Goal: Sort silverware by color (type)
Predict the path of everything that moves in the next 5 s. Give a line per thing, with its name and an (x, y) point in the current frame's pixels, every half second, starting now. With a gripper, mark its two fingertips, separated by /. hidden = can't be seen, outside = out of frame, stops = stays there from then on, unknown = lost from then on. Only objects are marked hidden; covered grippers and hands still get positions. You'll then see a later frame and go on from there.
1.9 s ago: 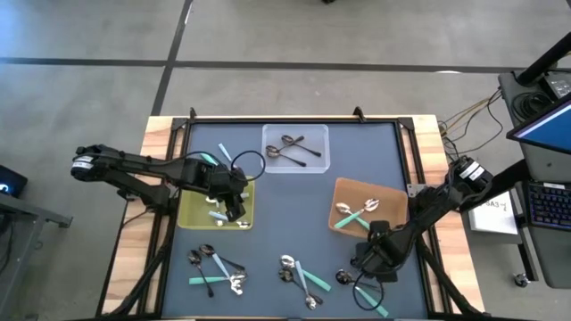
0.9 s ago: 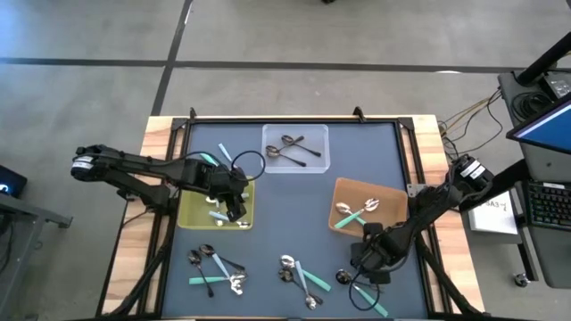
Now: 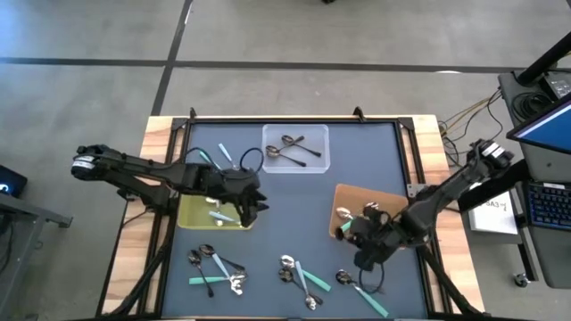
green-handled spoon: (357, 218) (357, 218) (357, 218) (357, 218) (357, 218) (357, 218) (357, 218) (357, 220) (358, 227) stops
green-handled spoon: (360, 224) (360, 224) (360, 225) (360, 225) (360, 225) (360, 225) (360, 225) (359, 226) (359, 232) stops
dark metal spoon: (352, 241) (337, 199) (322, 156) (305, 151) (299, 155) stops
robot's left gripper: (267, 200)/(269, 207) (291, 197)/(292, 204) (297, 171)/(301, 178) (272, 137)/(278, 144) (260, 122)/(267, 128) (268, 136)/(273, 142) (272, 166)/(277, 173) (269, 180)/(274, 188) stops
robot's right gripper: (349, 242)/(349, 242) (323, 188)/(323, 188) (313, 153)/(313, 153) (310, 138)/(311, 137) (321, 161)/(324, 158) (348, 221)/(350, 218) (369, 263)/(370, 258) (369, 280)/(369, 276) (367, 286)/(367, 281) (371, 290)/(371, 285) (369, 298)/(368, 293)

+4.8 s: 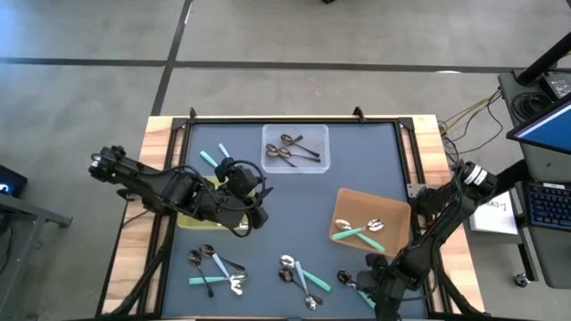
dark metal spoon: (360, 284) (360, 284) (358, 283) (357, 283) (357, 283) (356, 283) (356, 282) (356, 282) (354, 274) (353, 265) (340, 228)
robot's right gripper: (370, 299)/(369, 294) (367, 298)/(367, 293) (364, 293)/(364, 289) (364, 293)/(364, 289) (365, 292)/(364, 288) (361, 287)/(361, 283) (361, 286)/(361, 282) (361, 282)/(361, 279) (362, 281)/(362, 280) (364, 283)/(364, 283) (341, 230)/(341, 230)

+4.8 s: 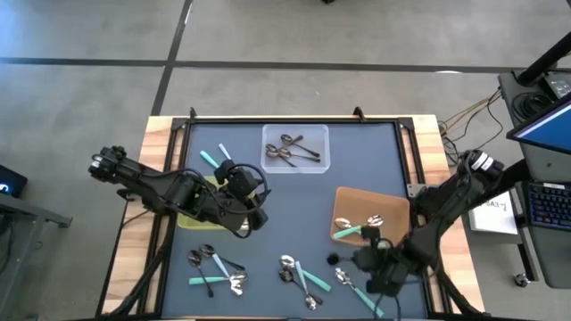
dark metal spoon: (352, 260) (325, 188) (302, 150) (301, 142) (303, 135) (305, 130) (312, 116) (308, 121) (305, 122) (304, 122) (297, 119)
robot's left gripper: (265, 182)/(270, 190) (271, 170)/(277, 176) (286, 152)/(292, 160) (286, 127)/(295, 137) (291, 117)/(300, 127) (290, 116)/(299, 125) (289, 116)/(298, 126) (288, 107)/(298, 117) (299, 112)/(304, 118) (300, 110)/(301, 110) (294, 107)/(294, 107)
robot's right gripper: (354, 261)/(354, 261) (322, 184)/(322, 184) (301, 149)/(301, 149) (297, 140)/(298, 140) (300, 125)/(300, 125) (300, 119)/(300, 119) (307, 105)/(308, 105) (302, 114)/(302, 114) (298, 118)/(298, 118) (299, 117)/(300, 116) (302, 116)/(306, 112)

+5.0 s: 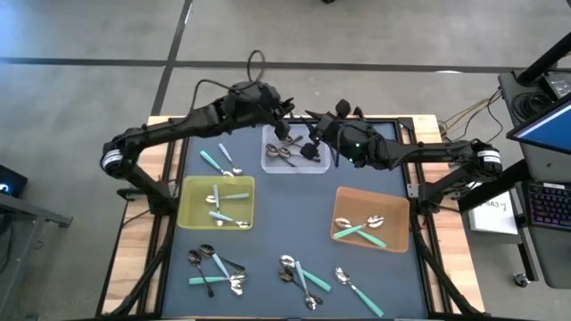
dark metal spoon: (297, 119) (294, 144) (301, 150) (303, 158) stops
blue-handled spoon: (227, 274) (227, 274) (227, 274) (227, 274) (227, 274) (227, 274) (227, 274) hidden hidden (223, 276) (230, 254)
robot's left gripper: (294, 107)/(294, 107) (288, 138)/(288, 138) (289, 141)/(291, 145) (289, 171)/(291, 177) (284, 214)/(288, 222) (257, 259)/(265, 266) (230, 268)/(240, 271) (224, 268)/(234, 269) (217, 269)/(226, 269) (223, 270)/(226, 270) (241, 248)/(242, 248)
robot's right gripper: (302, 116)/(306, 112) (319, 129)/(323, 126) (327, 149)/(331, 145) (348, 203)/(350, 200) (358, 232)/(360, 227) (367, 247)/(369, 242) (368, 247)/(369, 243) (367, 248)/(369, 243) (365, 243)/(367, 239) stops

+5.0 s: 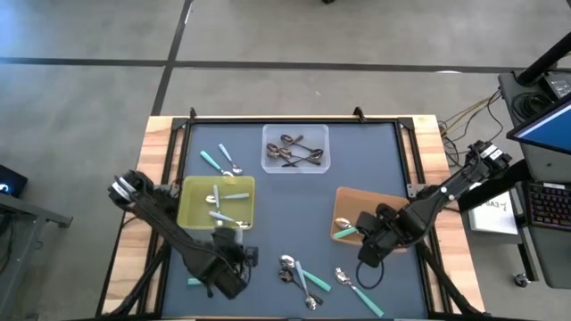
blue-handled spoon: (230, 254) hidden hidden hidden (226, 193) stops
dark metal spoon: hidden (221, 258) (221, 258) (221, 258) (221, 258) hidden hidden hidden (252, 250) (274, 215) (292, 161)
robot's left gripper: (241, 248)/(242, 248) (227, 195)/(228, 196) (217, 192)/(218, 195) (223, 210)/(224, 213) (228, 263)/(228, 267) (226, 262)/(226, 268) (227, 259)/(226, 264) (225, 265)/(225, 265) (239, 262)/(239, 262) (277, 213)/(277, 213) (296, 159)/(296, 159)
robot's right gripper: (363, 241)/(365, 236) (361, 237)/(363, 233) (359, 235)/(362, 231) (358, 233)/(360, 228) (358, 233)/(360, 228) (358, 233)/(360, 228) (357, 233)/(359, 228) (356, 233)/(359, 228) (356, 233)/(358, 228) (328, 222)/(331, 219) (318, 194)/(321, 190)

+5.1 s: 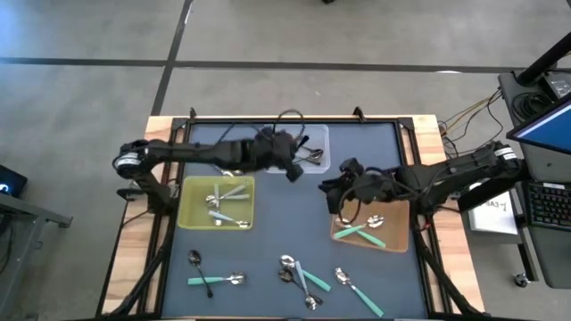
robot's left gripper: (297, 149)/(297, 149) (296, 139)/(296, 140) (290, 143)/(293, 148) (291, 190)/(292, 195) (239, 235)/(243, 239) (200, 264)/(207, 266) (201, 271)/(207, 271) (196, 275)/(202, 275) (202, 275)/(203, 275) (245, 248)/(245, 248) (263, 190)/(263, 190)
robot's right gripper: (319, 187)/(322, 184) (321, 169)/(324, 166) (323, 166)/(326, 164) (327, 172)/(330, 170) (327, 179)/(331, 176) (328, 179)/(331, 176) (328, 181)/(331, 177) (329, 182)/(332, 179) (329, 182)/(332, 179) (326, 185)/(329, 182) (321, 191)/(324, 188)

